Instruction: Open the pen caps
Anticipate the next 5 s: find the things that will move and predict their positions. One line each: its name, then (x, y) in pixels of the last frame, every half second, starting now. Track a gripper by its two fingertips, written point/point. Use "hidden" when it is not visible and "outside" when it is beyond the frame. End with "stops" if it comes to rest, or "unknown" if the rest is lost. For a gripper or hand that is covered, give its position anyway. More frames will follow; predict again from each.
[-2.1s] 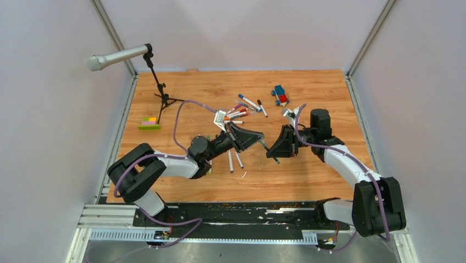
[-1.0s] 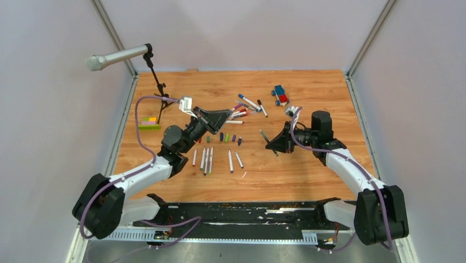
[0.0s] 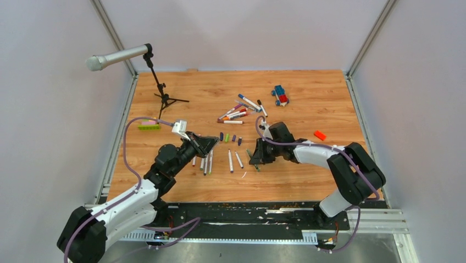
thin green pen: (253, 161) (247, 164) (239, 167) stops
clear pen cap: (217, 140) (218, 141) (220, 142) (227, 145) hidden hidden hidden hidden hidden hidden (246, 142)
robot's left gripper: (217, 138)/(217, 138) (218, 138)/(218, 138) (219, 140)/(219, 140) (226, 144)/(226, 144) (249, 139)/(249, 139) (249, 141)/(249, 141) (248, 142)/(248, 142) (247, 140)/(249, 141) (247, 140)/(249, 141) (247, 133)/(253, 135) (235, 127)/(244, 128)
robot's right gripper: (250, 163)/(251, 163) (249, 162)/(251, 163) (248, 161)/(250, 161) (251, 154)/(253, 151) (276, 142)/(279, 139) stops

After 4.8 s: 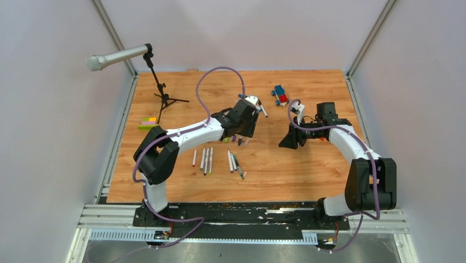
robot's left gripper: (245, 129)/(253, 132) (227, 123)/(235, 122) (226, 118)/(230, 115) (228, 124)/(232, 121) (227, 124)/(231, 120) (227, 123)/(231, 118) (224, 123)/(227, 119) (224, 124)/(228, 119) (226, 122)/(230, 116) (225, 124)/(229, 118) (224, 124)/(227, 121)

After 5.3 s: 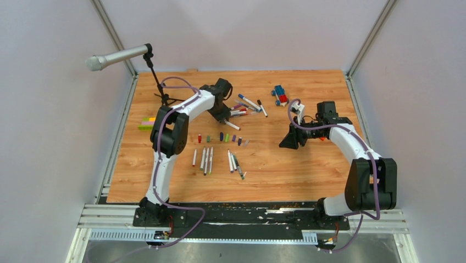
white marker with brown tip: (231, 125) (230, 126) (231, 127) (232, 128) (232, 128) (232, 127) (232, 127) (231, 128) (231, 128) (235, 126) (246, 126)
brown marker cap: hidden hidden hidden (226, 119) hidden hidden hidden hidden hidden hidden (249, 120)
robot's left gripper: (224, 123)/(226, 121) (225, 121)/(225, 121) (226, 123)/(226, 123) (229, 120)/(229, 120) (227, 122)/(229, 119) (226, 120)/(229, 117) (229, 123)/(233, 121) (228, 126)/(230, 125) (230, 125)/(231, 125) (234, 118)/(235, 118) (242, 123)/(242, 122)
robot's right gripper: (279, 145)/(281, 141) (279, 145)/(282, 141) (279, 145)/(281, 142) (276, 148)/(278, 143) (276, 148)/(278, 144) (276, 149)/(278, 145) (276, 148)/(278, 143) (276, 148)/(278, 143) (276, 148)/(278, 144) (275, 148)/(276, 144) (267, 148)/(269, 142)

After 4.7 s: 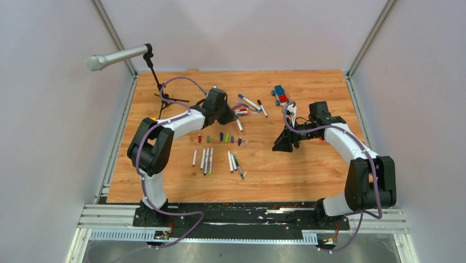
white marker with brown tip: (238, 124) (252, 129) (261, 131) (267, 133) (268, 133) (269, 134) (273, 135) (282, 138) (289, 145) stops
brown marker cap: hidden (249, 120) (258, 120) (267, 121) (272, 122) (275, 123) (278, 123) (280, 121) hidden hidden (276, 139)
robot's left gripper: (237, 118)/(237, 118) (251, 123)/(251, 123) (265, 125)/(265, 124) (267, 130)/(267, 130) (268, 129)/(268, 129) (268, 131)/(268, 131) (257, 133)/(259, 132) (230, 119)/(240, 121) (209, 132)/(224, 135) (212, 135)/(227, 137) (216, 135)/(230, 138)
robot's right gripper: (272, 149)/(273, 144) (264, 146)/(267, 142) (262, 143)/(265, 141) (265, 136)/(266, 136) (263, 139)/(264, 139) (265, 140)/(265, 141) (267, 140)/(268, 140) (283, 145)/(284, 145) (289, 151)/(290, 150) (289, 153)/(291, 152) (286, 150)/(289, 147)

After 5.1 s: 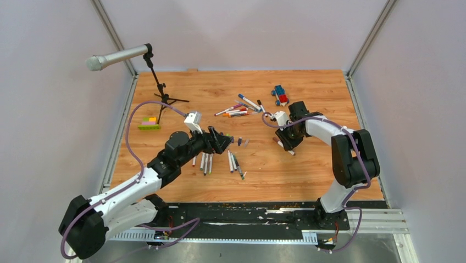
white marker with brown tip: (287, 147) (283, 147) (278, 147) (274, 148) (273, 150) (275, 149) (272, 149) (265, 154) (256, 162) (250, 162) (249, 163)
robot's left gripper: (219, 136)/(233, 138) (242, 149)/(252, 146) (259, 144)/(268, 138) (264, 141)/(271, 137) (270, 137)/(271, 137) (272, 136)/(273, 136) (264, 133)/(265, 133) (225, 104)/(225, 103) (220, 127)/(221, 127) (216, 137)/(217, 137) (227, 143)/(228, 143)
robot's right gripper: (285, 150)/(288, 147) (283, 150)/(284, 149) (277, 147)/(278, 146) (273, 149)/(273, 148) (272, 150)/(272, 149) (270, 151)/(273, 147) (265, 150)/(265, 150) (263, 156)/(264, 155) (250, 165)/(251, 164) (248, 163)/(251, 161) (248, 161)/(252, 159)

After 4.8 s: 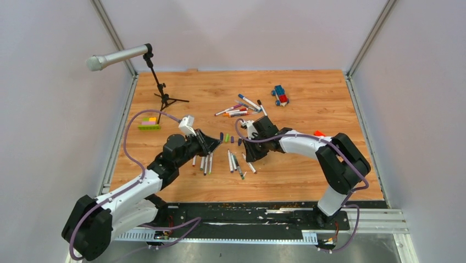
robot's left gripper: (220, 141)/(221, 141) (239, 142)/(240, 142) (260, 143)/(261, 144) (255, 145)/(256, 145) (252, 143)/(255, 144) (251, 143)/(254, 144) (249, 135)/(255, 136) (217, 131)/(236, 135) (199, 144)/(217, 146) stops
robot's right gripper: (248, 161)/(251, 159) (260, 149)/(263, 147) (277, 143)/(279, 140) (277, 143)/(279, 140) (278, 143)/(280, 140) (278, 143)/(280, 140) (279, 143)/(281, 140) (276, 118)/(284, 106) (261, 107)/(268, 102) (265, 112)/(269, 109) (266, 113)/(267, 112)

